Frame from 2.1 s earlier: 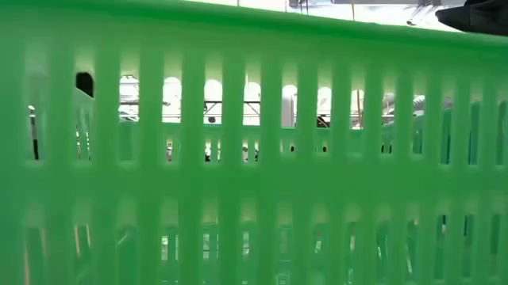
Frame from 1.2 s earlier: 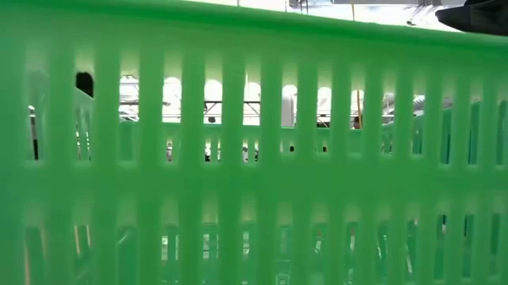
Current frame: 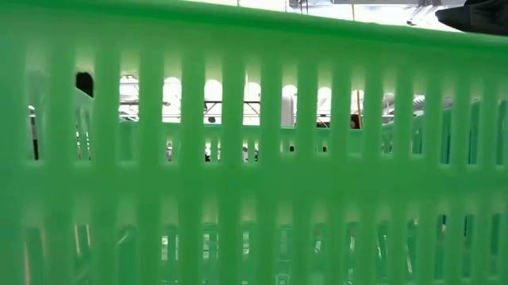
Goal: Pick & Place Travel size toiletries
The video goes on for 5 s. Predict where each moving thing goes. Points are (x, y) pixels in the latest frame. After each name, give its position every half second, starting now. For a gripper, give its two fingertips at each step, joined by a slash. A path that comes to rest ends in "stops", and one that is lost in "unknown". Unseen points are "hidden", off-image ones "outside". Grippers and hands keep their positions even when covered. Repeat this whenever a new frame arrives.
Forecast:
left gripper: (102, 107)/(95, 107) (102, 102)/(95, 102) (104, 101)/(96, 101) (117, 116)/(100, 116) (142, 128)/(109, 128) (141, 150)/(94, 149) (139, 163)/(87, 159) (135, 165)/(89, 161) (127, 158)/(98, 156) (120, 145)/(109, 145) outside

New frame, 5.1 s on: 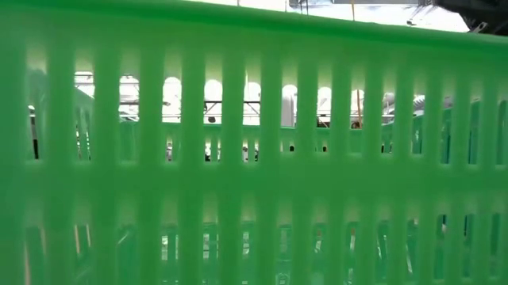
right gripper: outside outside (356, 31)/(368, 36) (254, 24)/(266, 30) (206, 18)/(218, 26) (194, 16)/(206, 24) (210, 22)/(224, 30) (248, 57)/(266, 61) (282, 119)/(306, 115) (298, 146)/(337, 146) (296, 150)/(337, 150)

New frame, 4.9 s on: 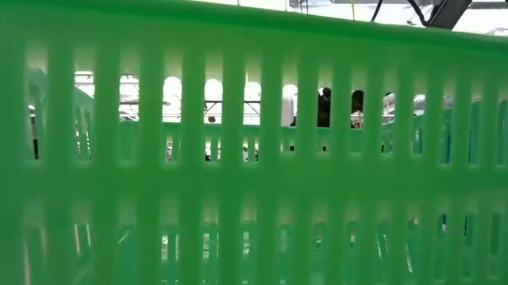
left gripper: outside outside outside outside outside (160, 103)/(121, 100) (200, 140)/(150, 140) (205, 169)/(164, 169) (200, 178)/(173, 178) (191, 173)/(180, 173) (189, 137)/(179, 136)
right gripper: (298, 150)/(337, 150) (290, 150)/(333, 150) (290, 150)/(317, 154) (286, 145)/(303, 150) (283, 120)/(301, 127) (304, 55)/(316, 59) (316, 36)/(328, 40) (327, 39)/(339, 43) (335, 40)/(347, 44) (337, 40)/(349, 44) (339, 41)/(351, 45)

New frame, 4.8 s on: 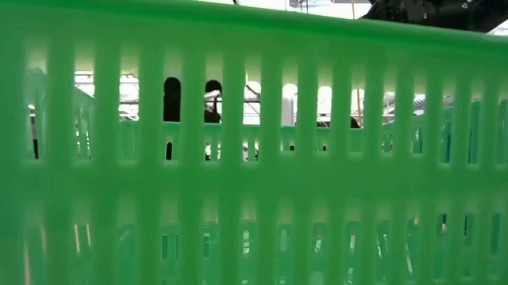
left gripper: (190, 166)/(179, 166) (187, 93)/(179, 92) outside outside outside outside outside outside outside outside outside
right gripper: (337, 40)/(349, 44) (341, 44)/(353, 48) (329, 47)/(341, 51) (316, 51)/(328, 55) (289, 47)/(300, 51) (254, 36)/(266, 40) (228, 23)/(239, 27) (221, 21)/(233, 25) (218, 20)/(230, 24) (221, 21)/(233, 25) (232, 28)/(244, 32)

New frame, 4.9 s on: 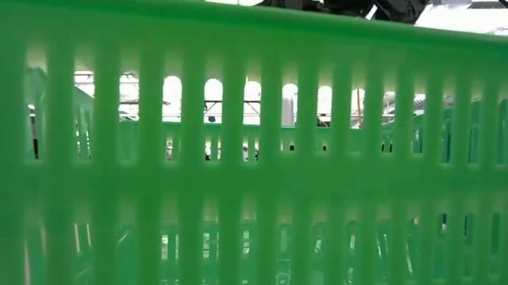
left gripper: outside outside outside outside outside (177, 87)/(136, 80) (181, 102)/(140, 99) (184, 117)/(144, 119) (188, 135)/(148, 137) (194, 153)/(156, 153) (195, 165)/(166, 165)
right gripper: (230, 28)/(242, 32) (238, 32)/(250, 36) (238, 32)/(254, 36) (255, 65)/(272, 67) (272, 98)/(291, 98) (285, 120)/(304, 118) (279, 94)/(297, 94) (273, 67)/(290, 70) (270, 51)/(286, 55) stops

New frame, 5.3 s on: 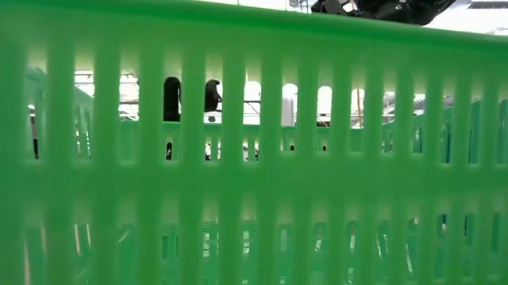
right gripper: (274, 51)/(290, 55) (274, 51)/(290, 55) (274, 51)/(290, 55) (258, 51)/(274, 55) (266, 71)/(286, 87) (266, 71)/(286, 87) (266, 65)/(279, 74) (275, 76)/(289, 83) (294, 103)/(306, 110) (310, 129)/(321, 136) (310, 135)/(319, 139)

